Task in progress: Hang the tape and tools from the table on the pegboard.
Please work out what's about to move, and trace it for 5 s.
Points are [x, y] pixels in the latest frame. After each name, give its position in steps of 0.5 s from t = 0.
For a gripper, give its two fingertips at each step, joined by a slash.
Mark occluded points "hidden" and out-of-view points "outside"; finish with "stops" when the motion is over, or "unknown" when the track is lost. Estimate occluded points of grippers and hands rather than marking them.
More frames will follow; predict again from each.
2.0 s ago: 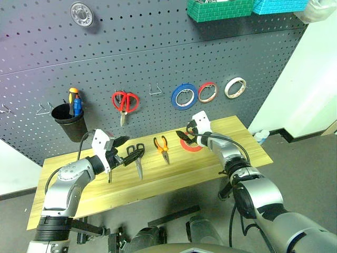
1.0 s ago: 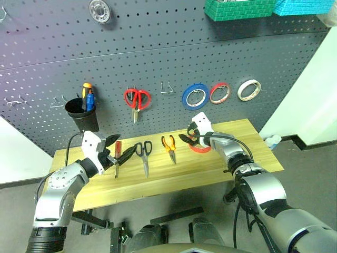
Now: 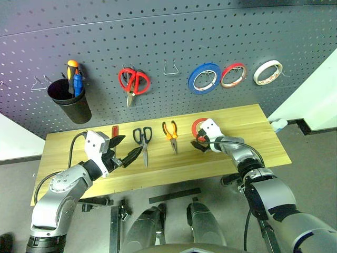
orange-red tape roll: [203, 130] [211, 129] [222, 129] [207, 126] [207, 126] [209, 125] [209, 124] [209, 123] [212, 121] [226, 118] [256, 104]
orange and black pliers: [172, 137] [177, 135] [184, 133] [175, 133] [176, 132] [177, 131] [176, 130] [176, 130] [176, 130] [175, 130] [168, 134]
dark blue scissors: [144, 143] [149, 141] [155, 137] [147, 139] [147, 139] [148, 138] [147, 137] [147, 136] [147, 136] [146, 137] [141, 142]
left gripper: [126, 135]/[143, 147] [126, 135]/[143, 146] [126, 135]/[143, 147] [127, 134]/[144, 145] [128, 136]/[145, 149] [123, 135]/[137, 154] [123, 134]/[137, 153] [123, 133]/[138, 152] [120, 125]/[136, 143] [125, 113]/[140, 132] [130, 110]/[143, 129]
right gripper: [191, 142]/[201, 132] [190, 135]/[202, 127] [191, 129]/[205, 123] [190, 129]/[204, 122] [194, 132]/[205, 123] [196, 138]/[206, 128] [199, 135]/[206, 126] [202, 131]/[206, 126] [203, 128]/[209, 125] [215, 121]/[222, 119] [243, 106]/[250, 105]

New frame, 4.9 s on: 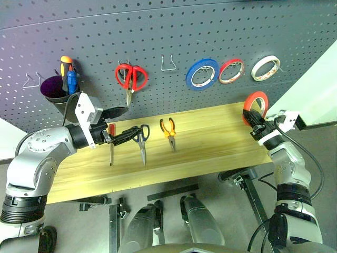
orange-red tape roll: [255, 109] [258, 87] [236, 81] [225, 83] [226, 81] [230, 81] [240, 81] [249, 81] [256, 78] [258, 75] [258, 74]
orange and black pliers: [170, 134] [164, 135] [165, 136] [165, 136] [166, 136] [169, 136] [173, 135] [177, 133] [179, 132] stops
dark blue scissors: [142, 141] [137, 145] [137, 145] [137, 145] [138, 145] [142, 143] [145, 141] [149, 139] [150, 137] stops
left gripper: [129, 109]/[143, 128] [132, 111]/[144, 131] [132, 113]/[144, 133] [131, 116]/[145, 135] [130, 117]/[145, 136] [127, 119]/[142, 138] [114, 124]/[131, 141] [102, 128]/[121, 145] [97, 129]/[117, 145] stops
right gripper: [243, 110]/[250, 109] [244, 91]/[251, 90] [224, 86]/[232, 84] [212, 89]/[220, 86] [205, 98]/[221, 91] [202, 115]/[216, 108] [188, 122]/[200, 113] [174, 128]/[183, 119] [169, 128]/[176, 117] [167, 126]/[174, 113] [168, 126]/[174, 114]

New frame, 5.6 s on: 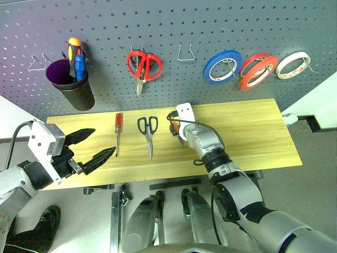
orange-red tape roll: [259, 73] [258, 73] [259, 73] [260, 73] [261, 73] [259, 73] [258, 73] [250, 81] [242, 85] [239, 87] [237, 88]
orange and black pliers: [177, 129] [178, 129] [179, 128] [183, 130] [191, 131] [195, 125] [194, 116] [197, 87] [192, 49] [188, 42] [188, 37]
dark blue scissors: [149, 134] [149, 134] [149, 134] [149, 134] [149, 134] [149, 134] [149, 134] [148, 139] [147, 142] stops
left gripper: [96, 129]/[116, 147] [96, 129]/[116, 147] [96, 129]/[116, 146] [96, 125]/[116, 142] [99, 120]/[119, 137] [102, 117]/[121, 134] [104, 112]/[123, 130] [109, 108]/[127, 125] [114, 113]/[131, 130] [111, 116]/[128, 133] [107, 120]/[124, 137]
right gripper: [170, 127]/[175, 115] [173, 130]/[177, 122] [174, 130]/[179, 125] [178, 133]/[184, 129] [187, 135]/[193, 131] [191, 129]/[198, 125] [191, 122]/[198, 115] [193, 93]/[202, 88] [185, 57]/[197, 52] [180, 47]/[193, 43] [180, 40]/[194, 38]

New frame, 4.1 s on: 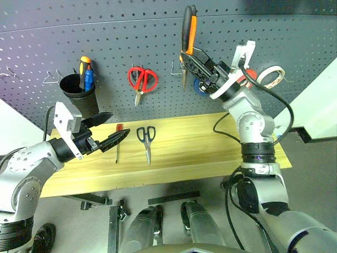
orange-red tape roll: [240, 85] [238, 87] [237, 88] [235, 88] [239, 89] [246, 90] [247, 90] [247, 90] [248, 90] [249, 90] [252, 90]
orange and black pliers: [187, 46] [188, 41] [188, 36] [188, 35] [185, 38] [183, 44] [186, 48] [185, 61] [185, 69] [186, 69] [188, 68]
left gripper: [113, 113]/[131, 129] [110, 117]/[127, 134] [107, 121]/[123, 138] [105, 120]/[122, 138] [106, 122]/[123, 140] [100, 124]/[118, 142] [99, 125]/[118, 143] [100, 125]/[118, 143] [100, 124]/[118, 142] [99, 122]/[118, 140] [101, 118]/[119, 136]
right gripper: [181, 53]/[193, 47] [180, 46]/[193, 42] [180, 38]/[194, 37] [179, 36]/[194, 35] [175, 39]/[191, 38] [174, 44]/[190, 43] [178, 49]/[194, 47] [177, 62]/[192, 59] [175, 67]/[196, 63] [177, 47]/[205, 41] [189, 31]/[211, 24]

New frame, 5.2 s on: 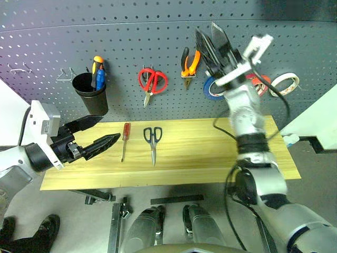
orange-red tape roll: [254, 90] [250, 89] [245, 88] [242, 87] [245, 81] [249, 75] [249, 73] [247, 72] [244, 71] [246, 71] [248, 71]
orange and black pliers: [190, 67] [186, 67] [182, 67] [180, 66] [180, 59] [181, 52] [180, 49] [176, 49] [173, 49] [176, 48] [177, 47]
dark blue scissors: [153, 143] [151, 143] [149, 144] [148, 143] [146, 139] [145, 136] stops
left gripper: [103, 116]/[121, 134] [108, 121]/[128, 132] [113, 127]/[135, 131] [123, 129]/[147, 129] [131, 134]/[156, 134] [130, 138]/[155, 138] [130, 140]/[154, 140] [133, 140]/[154, 140] [135, 141]/[155, 141] [134, 139]/[154, 138] [134, 138]/[153, 137]
right gripper: [196, 28]/[213, 22] [203, 77]/[211, 63] [209, 126]/[208, 103] [207, 134]/[204, 110] [208, 135]/[205, 111] [215, 137]/[210, 112] [218, 138]/[213, 112] [218, 138]/[214, 112] [218, 138]/[214, 112] [217, 136]/[214, 110] [217, 134]/[214, 109]

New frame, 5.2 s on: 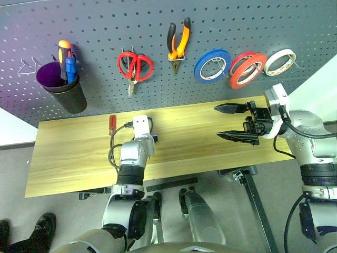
dark blue scissors: [144, 135] [143, 134] [148, 132] [149, 134] [149, 137] [151, 138] [144, 138] [137, 134] [143, 124] [143, 123] [147, 118]
left gripper: [135, 138]/[153, 137] [141, 137]/[147, 137] [146, 137]/[151, 137] [147, 139]/[151, 139] [147, 141]/[151, 141] [148, 143]/[152, 143] [141, 142]/[145, 142] [135, 139]/[140, 139] [140, 130]/[144, 131] [139, 128]/[143, 129] [142, 123]/[146, 124]
right gripper: [216, 133]/[214, 108] [216, 130]/[214, 104] [215, 129]/[214, 104] [215, 128]/[214, 104] [214, 128]/[213, 103] [214, 127]/[213, 103] [216, 127]/[214, 102] [219, 126]/[215, 103] [221, 132]/[216, 108] [222, 132]/[219, 110] [225, 130]/[223, 109]

